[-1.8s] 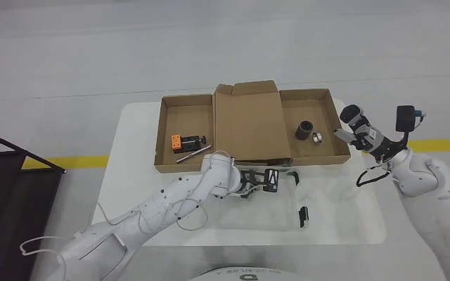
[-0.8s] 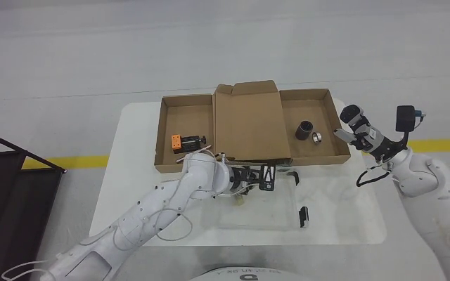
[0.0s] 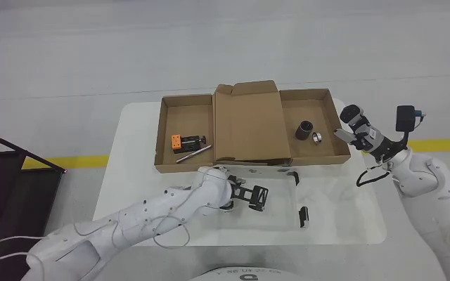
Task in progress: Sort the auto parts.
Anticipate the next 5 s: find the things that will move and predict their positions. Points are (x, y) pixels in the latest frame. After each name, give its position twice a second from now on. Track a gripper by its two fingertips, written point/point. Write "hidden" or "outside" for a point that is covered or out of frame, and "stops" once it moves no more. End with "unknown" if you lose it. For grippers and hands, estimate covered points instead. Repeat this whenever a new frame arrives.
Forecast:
small brass fitting: hidden hidden hidden hidden (251, 196) (270, 193) (280, 190) (281, 184) (284, 177) stops
robot's left gripper: (240, 176)/(230, 211) (234, 185)/(229, 204) (235, 180)/(229, 206) (236, 190)/(234, 196) (248, 190)/(247, 193) (268, 184)/(267, 188) (282, 183)/(279, 196) (282, 160)/(274, 201) (255, 153)/(253, 200) (238, 146)/(242, 193) (221, 128)/(236, 172)
robot's right gripper: (337, 132)/(346, 106) (337, 132)/(346, 106) (337, 132)/(346, 106) (337, 132)/(346, 106) (337, 132)/(346, 106) (337, 132)/(346, 106) (337, 132)/(346, 106) (337, 132)/(346, 106) (337, 132)/(346, 106) (322, 139)/(333, 112) (303, 175)/(315, 140)

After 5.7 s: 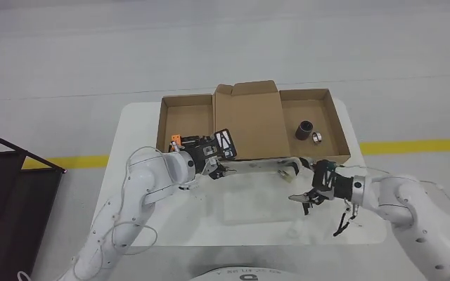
small brass fitting: (285, 176) (285, 176) (285, 176) hidden hidden (272, 195) (255, 208) (249, 211) (250, 209) (253, 204) hidden
robot's right gripper: (289, 201)/(299, 158) (280, 202)/(291, 168) (274, 197)/(289, 165) (274, 193)/(288, 166) (276, 190)/(284, 173) (277, 179)/(277, 179) (273, 197)/(279, 179) (267, 211)/(278, 170) (269, 198)/(281, 162) (264, 210)/(274, 172) (258, 214)/(266, 178)

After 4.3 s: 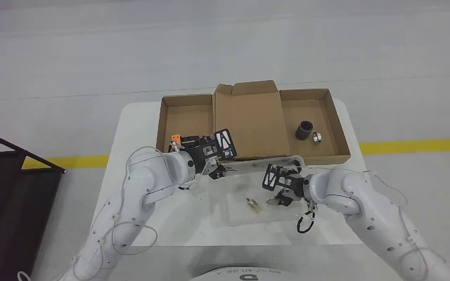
small brass fitting: (253, 204) hidden (257, 200) hidden hidden hidden (266, 188) (278, 172) (297, 147) (309, 126) (314, 118)
robot's right gripper: (266, 206)/(277, 169) (260, 213)/(269, 177) (257, 211)/(266, 177) (260, 201)/(266, 180) (258, 202)/(264, 181) (258, 204)/(262, 185) (262, 194)/(262, 190) (286, 183)/(287, 180) (291, 182)/(292, 178) (308, 119)/(310, 118) (310, 120)/(312, 119)

